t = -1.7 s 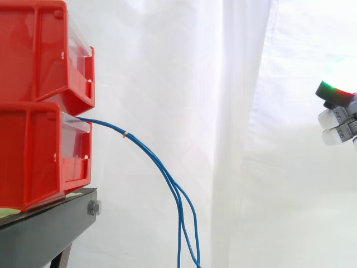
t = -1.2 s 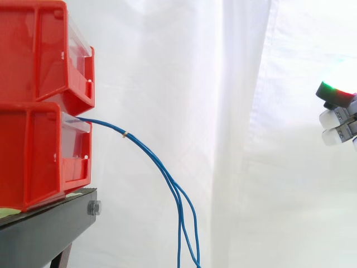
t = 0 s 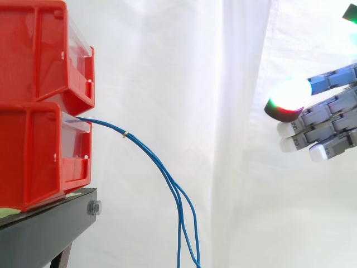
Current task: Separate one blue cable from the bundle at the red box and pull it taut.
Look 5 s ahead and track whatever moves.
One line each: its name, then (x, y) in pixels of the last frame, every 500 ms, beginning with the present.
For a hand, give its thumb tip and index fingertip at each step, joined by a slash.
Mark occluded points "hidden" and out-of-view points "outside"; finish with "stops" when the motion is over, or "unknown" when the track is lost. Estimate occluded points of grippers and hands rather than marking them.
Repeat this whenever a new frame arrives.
blue cable with bent tip: (167, 173) (167, 173) (167, 173) (167, 173) (167, 173) (167, 173) (167, 173) (167, 173) (174, 172) (181, 165) (188, 159)
blue cable with tape marker: (164, 172) (164, 172) (164, 172) (164, 172) (164, 172) (164, 172) (164, 172) (164, 172) (172, 172) (181, 166) (188, 162)
plain blue cable: (162, 169) (162, 169) (162, 169) (162, 169) (162, 169) (162, 169) (162, 169) (162, 169) (169, 169) (177, 163) (183, 158)
five-fingered robot hand: (354, 32)/(288, 96) (333, 63)/(265, 118) (305, 91)/(239, 137) (257, 116)/(197, 157) (218, 140)/(159, 179) (216, 151)/(148, 193) (210, 149)/(138, 190) (201, 145)/(126, 184) (205, 133)/(131, 174) (204, 125)/(135, 160) (203, 122)/(139, 152)

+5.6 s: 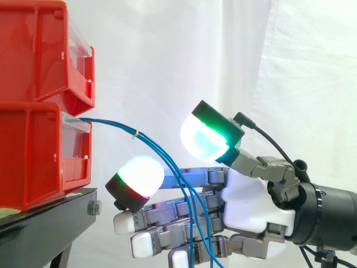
blue cable with bent tip: (176, 170) (176, 169) (183, 166) (173, 170) (173, 170) (173, 169) (177, 168) (178, 168) (180, 167) (183, 165) (186, 164)
blue cable with tape marker: (173, 170) (173, 170) (181, 167) (170, 170) (170, 170) (170, 170) (176, 169) (176, 169) (179, 168) (182, 167) (185, 166)
plain blue cable: (170, 167) (170, 166) (177, 162) (168, 167) (168, 167) (168, 167) (173, 165) (173, 164) (175, 163) (178, 161) (181, 160)
five-fingered robot hand: (198, 145)/(142, 174) (191, 133)/(140, 161) (186, 135)/(141, 155) (183, 142)/(141, 166) (177, 139)/(137, 162) (171, 135)/(133, 158) (170, 134)/(136, 156) (168, 140)/(139, 157) (168, 139)/(140, 155) (169, 136)/(142, 153) (169, 132)/(144, 150)

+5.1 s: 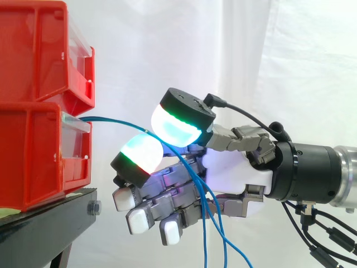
blue cable with bent tip: (187, 164) (188, 161) (188, 160) (187, 159) (190, 157) (193, 155) stops
blue cable with tape marker: (186, 165) (187, 163) (188, 162) (186, 162) (189, 160) (193, 158) (191, 160) (186, 164) (187, 162) stops
plain blue cable: (182, 160) (183, 158) (184, 156) (184, 156) (186, 154) (189, 152) (189, 153) (188, 153) (187, 151) stops
five-fingered robot hand: (170, 132)/(144, 150) (170, 123)/(147, 150) (172, 124)/(150, 150) (179, 140)/(151, 149) (183, 138)/(154, 148) (181, 124)/(156, 146) (179, 129)/(156, 147) (180, 140)/(156, 147) (180, 125)/(146, 141) (160, 106)/(146, 140) (163, 112)/(147, 142)

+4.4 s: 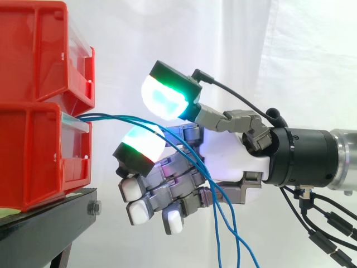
blue cable with bent tip: (195, 152) (193, 154) (192, 155) (190, 156) (198, 151) (192, 158) (194, 157) (198, 153) (202, 149) (204, 148) (211, 141)
blue cable with tape marker: (191, 160) (189, 161) (187, 162) (185, 162) (194, 159) (187, 160) (188, 160) (190, 160) (193, 159) (196, 158) (206, 155)
plain blue cable: (189, 149) (187, 150) (186, 151) (184, 152) (192, 148) (185, 155) (187, 153) (192, 149) (197, 145) (200, 145) (206, 137)
five-fingered robot hand: (159, 104)/(146, 140) (162, 111)/(147, 142) (165, 117)/(148, 144) (168, 123)/(149, 146) (178, 130)/(153, 140) (174, 132)/(160, 154) (180, 131)/(165, 153) (189, 130)/(168, 148) (197, 130)/(172, 144) (199, 118)/(172, 143) (190, 111)/(172, 134)

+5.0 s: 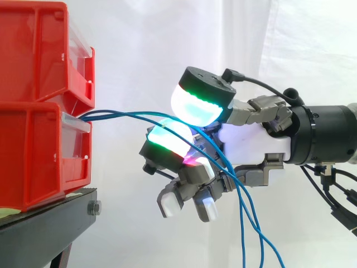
blue cable with bent tip: (211, 141) (210, 140) (214, 137) (216, 135) (217, 132) (214, 132) (212, 132) (213, 133) (223, 137) (232, 129) (234, 122)
blue cable with tape marker: (206, 155) (205, 155) (209, 151) (210, 151) (210, 152) (207, 152) (203, 154) (203, 153) (214, 146) (223, 141) (237, 138)
plain blue cable: (206, 137) (205, 137) (208, 133) (177, 158) (152, 178) (151, 178) (152, 178) (151, 179) (147, 181) (145, 181) (142, 181)
five-fingered robot hand: (190, 111)/(172, 134) (206, 122)/(172, 131) (190, 106)/(176, 129) (200, 110)/(176, 127) (205, 110)/(177, 124) (188, 98)/(175, 124) (186, 99)/(174, 123) (189, 100)/(175, 125) (204, 108)/(191, 133) (238, 116)/(223, 142) (238, 111)/(222, 135)

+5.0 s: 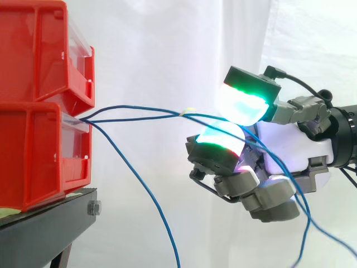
blue cable with bent tip: (234, 122) (230, 122) (229, 118) (228, 115) (229, 112) (225, 105) (219, 98) (222, 97) (227, 99) (225, 99) (223, 101)
blue cable with tape marker: (237, 138) (241, 125) (232, 136) (225, 143) (234, 136) (240, 128) (244, 119) (245, 114) (232, 122) (187, 162) (190, 161)
five-fingered robot hand: (238, 111)/(222, 135) (237, 109)/(221, 134) (236, 106)/(221, 131) (235, 104)/(219, 128) (234, 100)/(218, 124) (232, 94)/(215, 118) (230, 89)/(212, 112) (230, 86)/(211, 111) (230, 86)/(211, 111) (230, 86)/(212, 111) (231, 89)/(212, 113)

